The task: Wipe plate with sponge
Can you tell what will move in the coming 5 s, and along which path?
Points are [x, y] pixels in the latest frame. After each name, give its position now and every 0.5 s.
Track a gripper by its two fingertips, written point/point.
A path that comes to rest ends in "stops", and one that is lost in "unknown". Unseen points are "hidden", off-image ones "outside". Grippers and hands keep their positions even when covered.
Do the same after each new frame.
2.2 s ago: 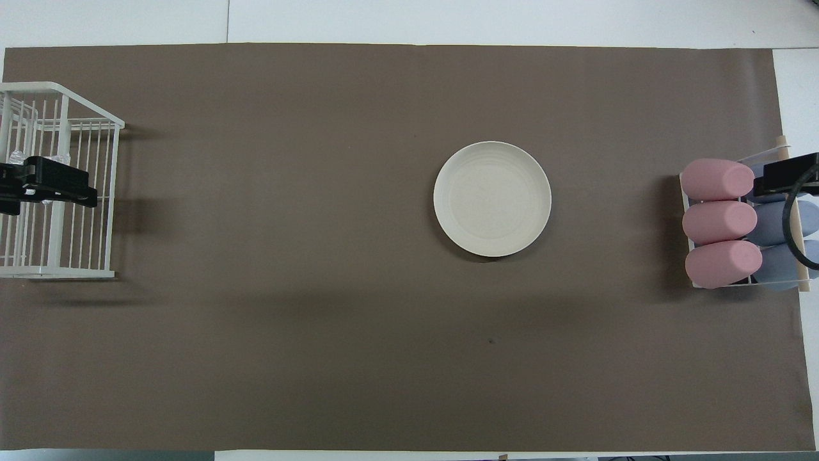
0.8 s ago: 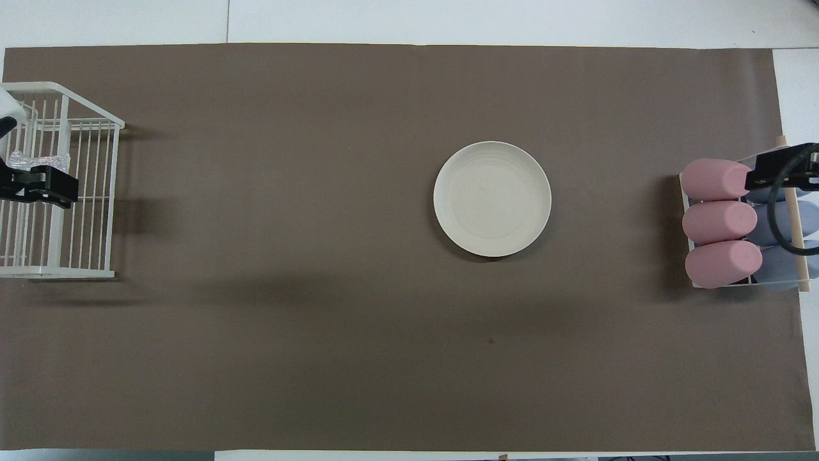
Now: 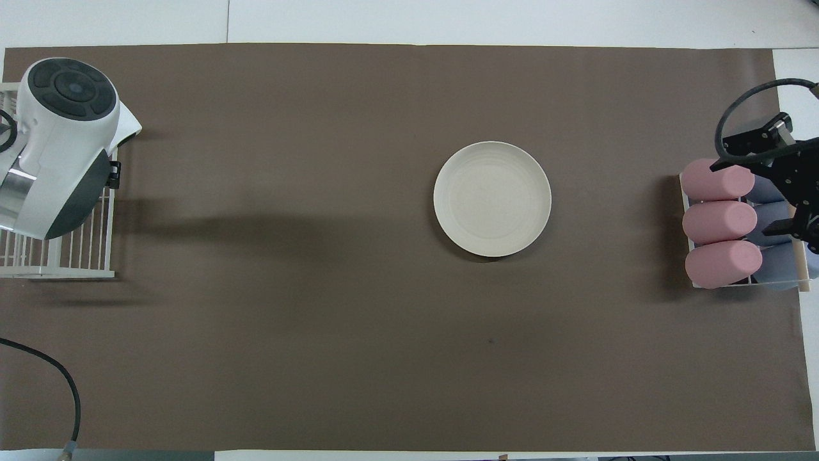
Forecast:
silver mesh sponge: hidden hidden hidden hidden hidden [142, 176] [228, 179] [277, 193] [355, 216] [382, 229] [387, 234]
robot's left gripper: [89, 186]/[18, 176] [82, 186]/[15, 173] [58, 182]/[36, 178] [41, 173]/[38, 172] [37, 166]/[34, 166] [125, 161]/[122, 162] [204, 167]/[203, 168] [281, 195]/[280, 197] [354, 216]/[353, 217] [368, 229]/[368, 230] [366, 227]/[365, 228]
robot's right gripper: [769, 224]/[718, 166] [754, 237]/[721, 169] [742, 245]/[710, 176] [724, 226]/[711, 152] [642, 215]/[635, 145] [627, 209]/[621, 140] [625, 213]/[619, 146] [577, 234]/[576, 167] [479, 249]/[472, 183] [442, 244]/[439, 176] [406, 263]/[400, 198]

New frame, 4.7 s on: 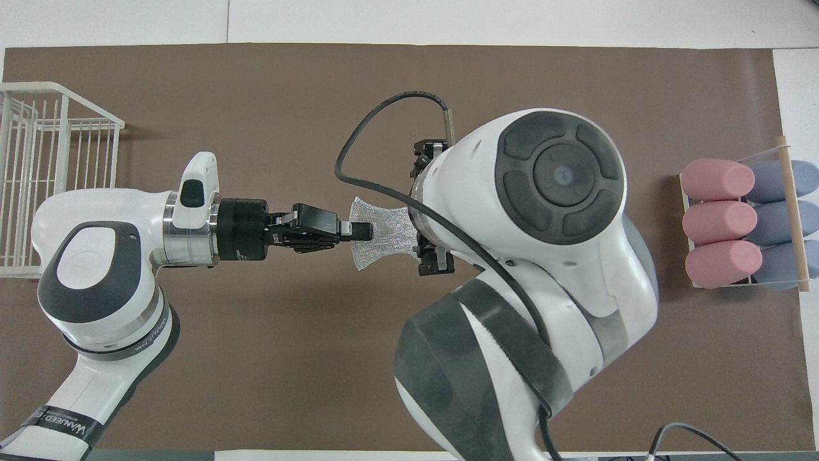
silver mesh sponge: [388, 234] [387, 234] [386, 236] [386, 239] [406, 227] [455, 201] [467, 211] [471, 215] [493, 213] stops
robot's left gripper: [367, 229]/[367, 230] [365, 227]/[365, 228] [365, 231]/[365, 232] [366, 234]/[366, 235] [363, 243]/[358, 252] [314, 242]/[298, 253] [289, 255]/[260, 259] [268, 253]/[237, 255] [263, 252]/[231, 253] [256, 247]/[221, 252] [257, 235]/[221, 241]
robot's right gripper: [422, 245]/[418, 178] [405, 278]/[397, 215] [404, 263]/[399, 219] [399, 241]/[398, 234] [421, 220]/[421, 213] [465, 198]/[464, 192] [489, 213]/[488, 208] [481, 213]/[479, 208] [514, 203]/[512, 198] [479, 213]/[477, 208] [517, 199]/[515, 195]

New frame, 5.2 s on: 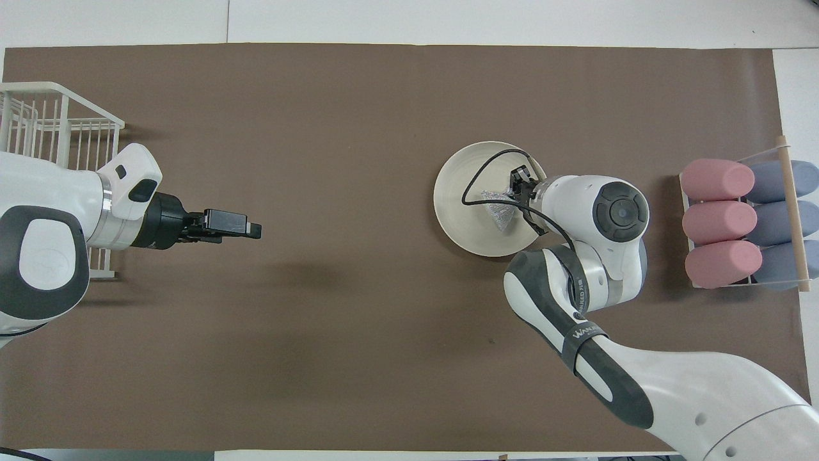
silver mesh sponge: [504, 209] [468, 220] [458, 203] [403, 225] [381, 246] [381, 246] [382, 246] [383, 246] [373, 242] [326, 231] [250, 221]
robot's left gripper: [257, 231]/[221, 236] [260, 228]/[224, 233] [264, 225]/[228, 229] [276, 212]/[246, 227] [284, 185]/[269, 212] [316, 212]/[301, 236] [365, 225]/[349, 243] [360, 234]/[360, 235] [351, 230]/[350, 231] [284, 214]/[283, 215] [223, 207]/[222, 208]
robot's right gripper: [516, 200]/[514, 195] [473, 216]/[471, 211] [471, 201]/[469, 195] [415, 230]/[415, 223] [397, 251]/[397, 244] [399, 250]/[398, 243] [399, 250]/[398, 243] [399, 250]/[398, 243] [409, 263]/[403, 217] [533, 232]/[497, 174] [718, 214]/[650, 187]

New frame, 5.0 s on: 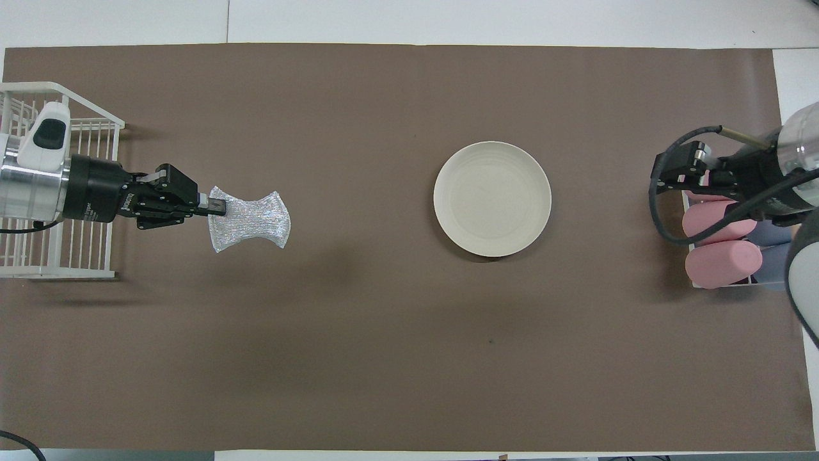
silver mesh sponge: [248, 220] [222, 236] [163, 265] [155, 260] [144, 247] [118, 238] [23, 211] hidden hidden hidden hidden
robot's left gripper: [222, 207]/[222, 209] [187, 228]/[186, 228] [129, 252]/[129, 253] [129, 249]/[128, 249] [125, 235]/[123, 235] [75, 215]/[73, 215] outside outside outside [19, 182]/[16, 182] [26, 181]/[20, 181]
robot's right gripper: [720, 213]/[652, 187] [754, 181]/[681, 183] [769, 191]/[696, 196] [782, 190]/[710, 196] stops

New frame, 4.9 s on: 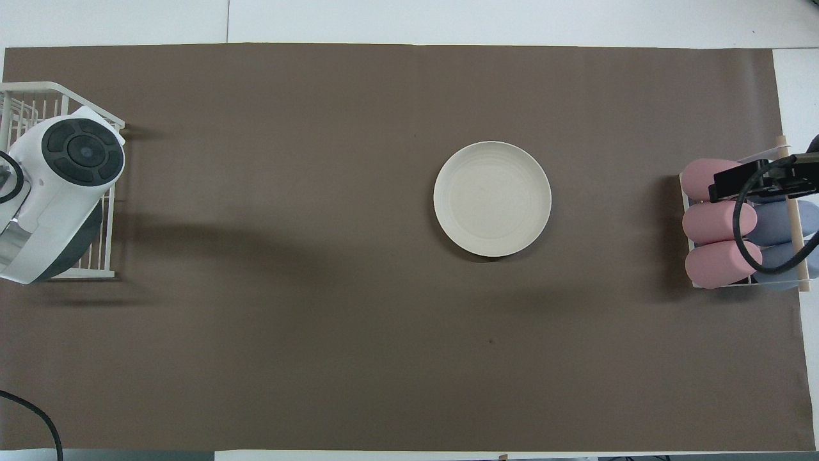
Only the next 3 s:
robot's left gripper: [24, 181]/[21, 181] [56, 179]/outside [68, 177]/outside [86, 162]/[14, 173] [76, 186]/[5, 209] [103, 222]/[35, 232] [97, 208]/[24, 214]

